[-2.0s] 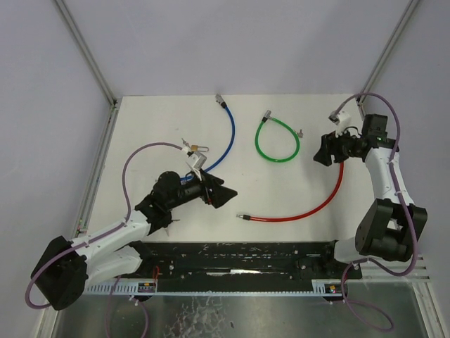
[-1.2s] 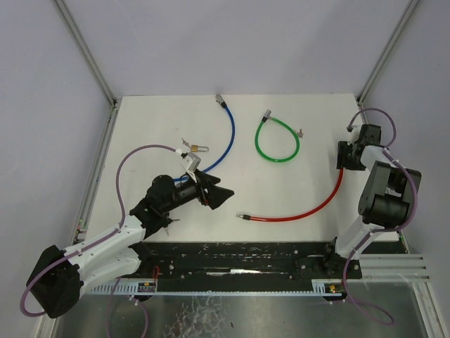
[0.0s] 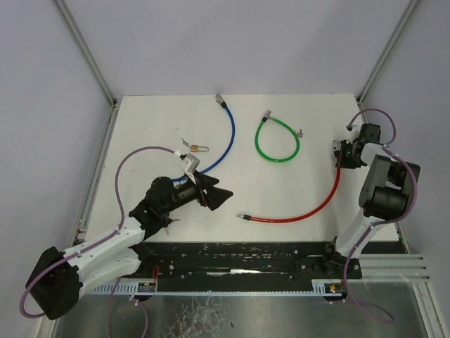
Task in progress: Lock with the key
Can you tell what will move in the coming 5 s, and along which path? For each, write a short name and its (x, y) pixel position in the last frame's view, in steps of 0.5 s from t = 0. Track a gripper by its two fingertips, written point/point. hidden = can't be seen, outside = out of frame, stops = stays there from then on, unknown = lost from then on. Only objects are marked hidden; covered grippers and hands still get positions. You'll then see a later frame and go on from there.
red cable lock with keys: (312, 205) (302, 179) (292, 154) (276, 146) (269, 150) (263, 147) (242, 134) (234, 131) (237, 136) stops
robot's left gripper: (221, 181)/(234, 193) (224, 180)/(235, 194) (246, 153)/(255, 166) (266, 124)/(275, 132) (283, 119)/(286, 121) (272, 113)/(273, 114) (246, 99)/(247, 100) (244, 100)/(245, 100) (246, 101)/(247, 102) (230, 88)/(231, 89) (231, 90)/(232, 90)
robot's right gripper: (337, 166)/(339, 166) (332, 138)/(334, 138) (310, 103)/(311, 103) (291, 94)/(292, 94) (279, 101)/(279, 101) (276, 107)/(278, 103) (262, 143)/(261, 127) (235, 155)/(233, 143) (229, 146)/(228, 145) (229, 147)/(228, 146) (227, 150)/(225, 145)

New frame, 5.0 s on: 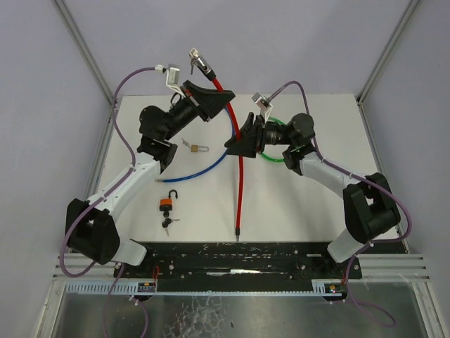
red cable lock with keys: (235, 137) (233, 124) (232, 132) (232, 137) (233, 141) (229, 139) (224, 138) (217, 144) (216, 155) stops
robot's left gripper: (231, 89)/(231, 90) (233, 78)/(235, 79) (231, 85)/(233, 86) (232, 86)/(234, 87) (231, 89)/(234, 90) (233, 92)/(235, 93) (233, 80)/(235, 82) (240, 103)/(241, 106) (244, 114)/(245, 116) stops
robot's right gripper: (227, 150)/(225, 144) (231, 129)/(233, 117) (222, 123)/(221, 118) (219, 119)/(219, 118) (220, 124)/(220, 123) (227, 127)/(226, 119) (276, 107)/(282, 76) (285, 110)/(288, 81) (280, 114)/(281, 96) (279, 111)/(280, 102) (278, 108)/(278, 108)

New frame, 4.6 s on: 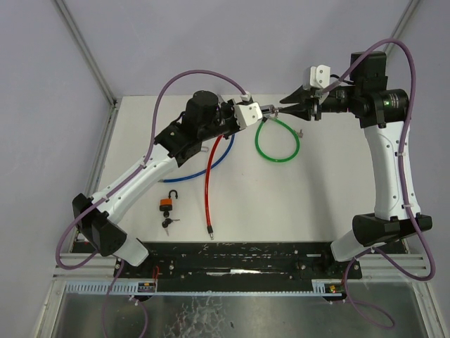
red cable lock with keys: (217, 155) (213, 156) (210, 156) (210, 155) (213, 154) (214, 152) (216, 148) (218, 147) stops
robot's left gripper: (246, 115)/(247, 117) (245, 117)/(246, 119) (237, 117)/(239, 119) (238, 114)/(239, 116) (238, 111)/(239, 113) (235, 106)/(237, 108) (237, 104)/(239, 106) stops
robot's right gripper: (279, 110)/(279, 103) (276, 108)/(276, 108) (272, 104)/(272, 104) (269, 98)/(271, 97) (281, 112)/(287, 93) (260, 130)/(261, 113) (263, 127)/(261, 108) (263, 126)/(262, 113) (264, 121)/(262, 109) (279, 107)/(281, 94) (268, 106)/(269, 97)

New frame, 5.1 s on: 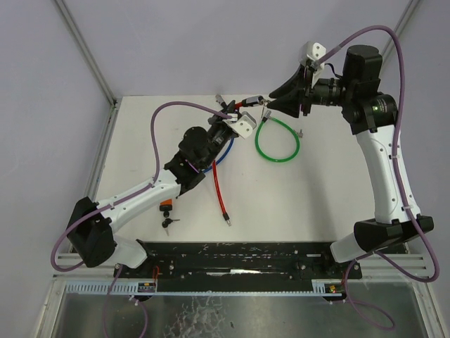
red cable lock with keys: (219, 145) (219, 145) (218, 145) (212, 146) (210, 144) (230, 152) (247, 144) (252, 144) (258, 142) (262, 145) (259, 149)
robot's left gripper: (236, 102)/(238, 104) (236, 103)/(238, 104) (234, 103)/(236, 104) (227, 102)/(228, 103) (223, 100)/(225, 101) (238, 101)/(240, 102) (242, 94)/(244, 95) (246, 93)/(248, 94) (232, 98)/(252, 114) (250, 96)/(256, 112) (260, 108)/(260, 111)
robot's right gripper: (267, 105)/(269, 96) (265, 101)/(265, 101) (264, 98)/(264, 98) (260, 101)/(260, 101) (272, 101)/(276, 98) (259, 144)/(260, 125) (239, 136)/(239, 119) (233, 124)/(233, 123) (239, 128)/(238, 126) (245, 137)/(243, 135) (239, 141)/(237, 140)

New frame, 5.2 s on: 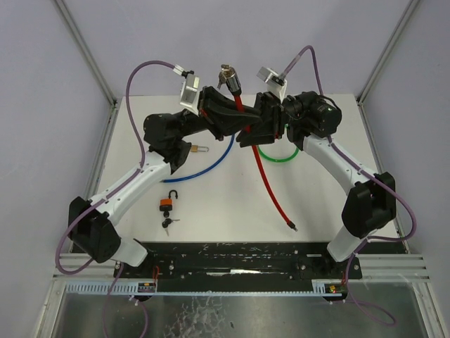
red cable lock with keys: (257, 150) (232, 112) (226, 99) (221, 95) (230, 103) (245, 116) (249, 121) (240, 115) (234, 122) (230, 127) (230, 127)
robot's left gripper: (258, 109)/(258, 112) (228, 67)/(230, 69) (232, 77)/(234, 79) (222, 69)/(224, 70) (245, 77)/(247, 79) (259, 91)/(261, 92) (260, 94)/(262, 96) (247, 87)/(249, 89) (242, 96)/(244, 98) (241, 100)/(243, 102) (242, 97)/(244, 98)
robot's right gripper: (240, 143)/(236, 139) (269, 112)/(265, 102) (276, 80)/(273, 73) (276, 127)/(285, 101) (259, 172)/(250, 150) (259, 192)/(245, 178) (256, 191)/(244, 179) (254, 185)/(242, 173) (253, 182)/(242, 171) (251, 177)/(242, 167) (244, 186)/(238, 179)

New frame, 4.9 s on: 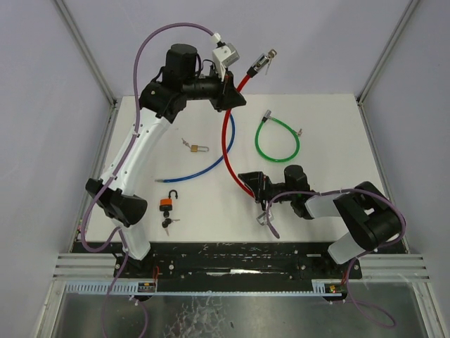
red cable lock with keys: (230, 127) (233, 130) (237, 134) (236, 142) (229, 142) (227, 154) (228, 168) (228, 170) (228, 173) stops
robot's left gripper: (242, 98)/(243, 99) (249, 96)/(250, 98) (253, 93)/(254, 94) (245, 100)/(246, 101) (235, 105)/(236, 107) (224, 128)/(226, 130) (218, 138)/(221, 140) (218, 138)/(220, 140) (218, 139)/(220, 141) (223, 143)/(225, 145) (221, 141)/(223, 143)
robot's right gripper: (245, 184)/(238, 176) (238, 195)/(232, 189) (232, 202)/(225, 197) (232, 204)/(231, 203) (233, 193)/(233, 191) (230, 181)/(230, 178) (231, 184)/(230, 183) (232, 188)/(231, 186) (234, 189)/(233, 188) (232, 192)/(231, 191) (232, 193)/(231, 191)

